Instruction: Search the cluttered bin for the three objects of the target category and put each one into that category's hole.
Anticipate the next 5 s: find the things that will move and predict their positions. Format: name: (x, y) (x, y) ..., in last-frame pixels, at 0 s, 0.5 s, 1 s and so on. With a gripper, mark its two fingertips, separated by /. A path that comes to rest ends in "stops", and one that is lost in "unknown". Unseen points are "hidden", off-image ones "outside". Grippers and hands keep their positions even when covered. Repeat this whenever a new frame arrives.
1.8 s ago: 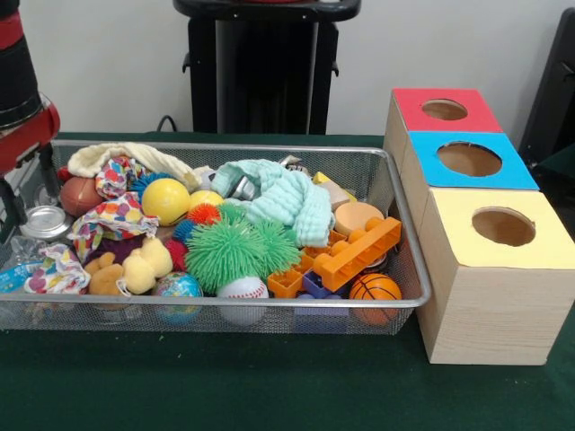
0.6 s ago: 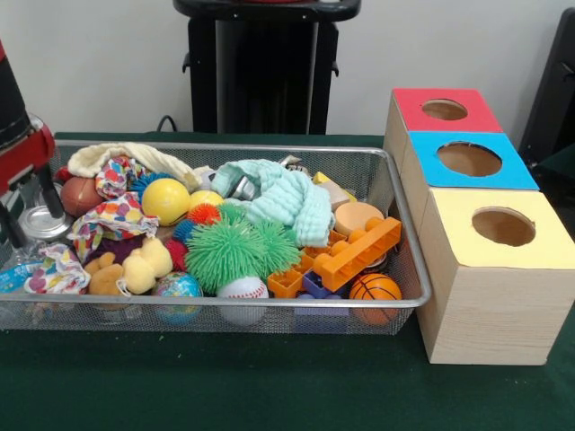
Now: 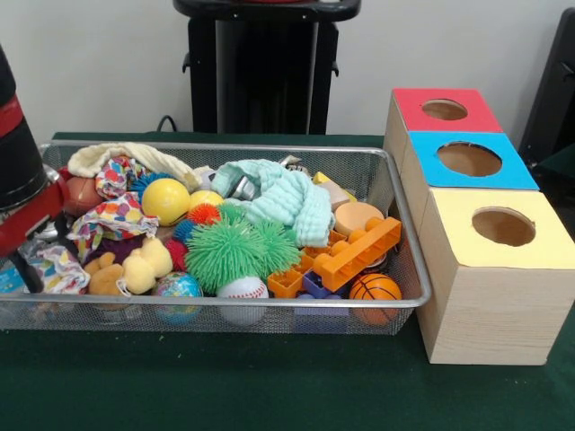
gripper: (66, 266)/(41, 290) (31, 271)/(4, 294) (3, 257)/outside (5, 253)/outside (22, 251)/outside (28, 243)/outside (35, 241)/(5, 260) (42, 245)/(11, 263) (39, 253)/(7, 271) (14, 267)/(13, 267) (1, 262)/(1, 262)

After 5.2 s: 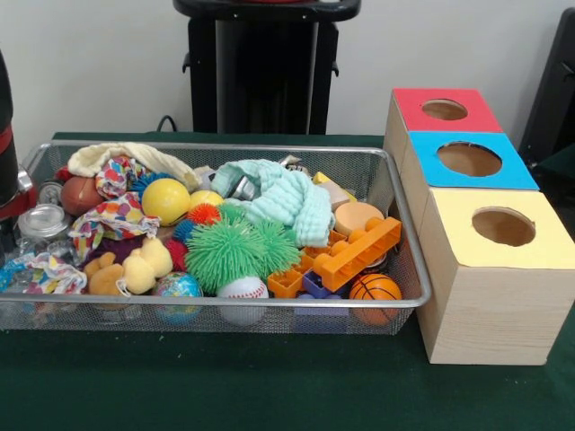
gripper: outside (2, 204)/(2, 204) (3, 174)/(3, 174) outside outside (10, 256)/(10, 256) (22, 253)/(13, 257) (38, 251)/(2, 267) (57, 267)/(22, 280) (45, 259)/(8, 268) (29, 241)/outside

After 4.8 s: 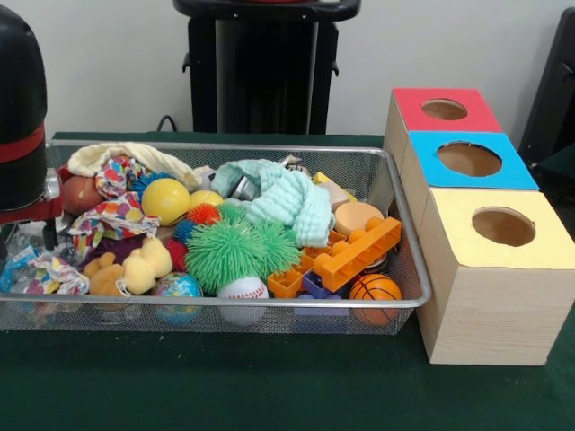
crushed clear plastic bottle with blue label: (18, 267) (18, 267) (18, 268) (19, 269) (19, 271) (17, 268) (15, 241) (3, 180) (33, 187) (93, 197) (190, 194)
gripper: (36, 248)/outside (27, 240)/outside (36, 251)/outside (37, 259)/(1, 268) (32, 275)/(9, 281) (32, 274)/(11, 280) (22, 241)/outside (1, 181)/outside (19, 177)/outside (114, 215)/(88, 224) (213, 198)/(189, 208)

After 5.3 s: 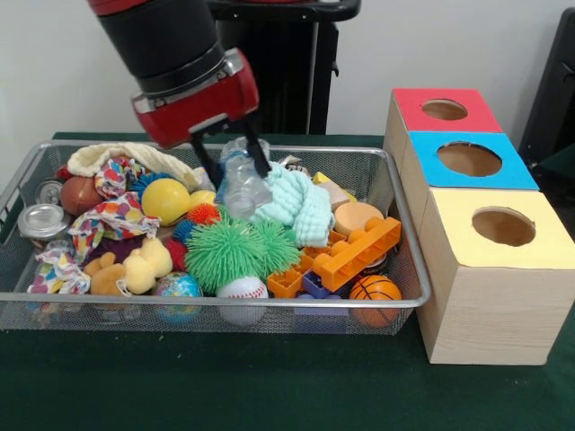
crushed clear plastic bottle with blue label: (243, 176) (300, 154) (369, 141) (445, 133) (444, 121) (448, 117) (480, 112) (502, 102) (489, 112) (479, 133) (478, 135)
gripper: (258, 177)/(235, 188) (313, 155)/(288, 168) (384, 143)/(357, 155) (466, 135)/(438, 143) (449, 124)/(428, 126) (449, 121)/(436, 120) (494, 119)/(484, 115) (507, 103)/(497, 98) (493, 116)/(485, 109) (482, 137)/(475, 129) (477, 141)/(470, 132)

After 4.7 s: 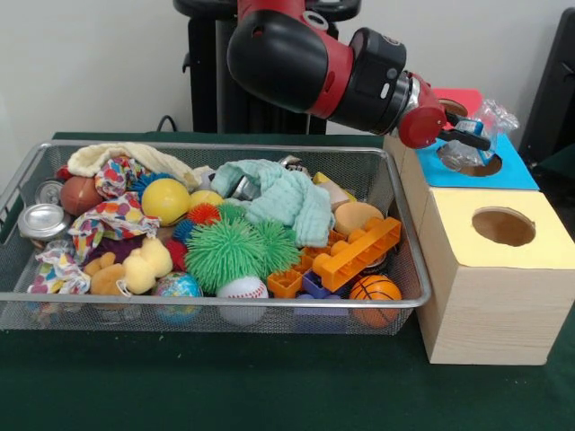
crushed clear plastic bottle with blue label: (476, 136) (480, 134) (484, 142) (487, 156) hidden hidden hidden hidden hidden hidden hidden
gripper: (479, 140)/(472, 131) (478, 140)/(470, 131) (492, 130)/(484, 122) (493, 128)/(479, 116) (475, 127)/(462, 115) (425, 133)/(407, 123) (413, 140)/(390, 132) (412, 140)/(388, 133) (393, 141)/(369, 135) (341, 152)/(317, 145) (255, 196)/(228, 187)

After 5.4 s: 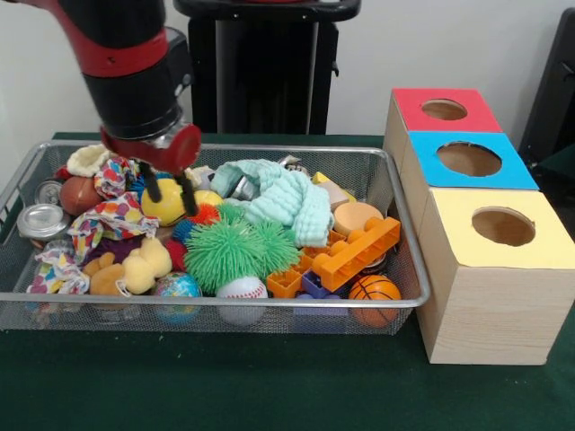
colorful polka-dot cloth: (112, 211) (112, 211) (112, 211) (112, 211) (113, 210) (113, 208) (109, 204) (106, 205) (102, 207) stops
gripper: (158, 212)/(131, 202) (65, 214)/(37, 203) (33, 240)/(1, 230) (64, 274)/(30, 269) (83, 270)/(48, 268) (79, 240)/(47, 239) (73, 250)/(41, 249) (74, 265)/(42, 265) (51, 274)/(18, 273) (46, 288)/(11, 287) (39, 300)/(6, 299)

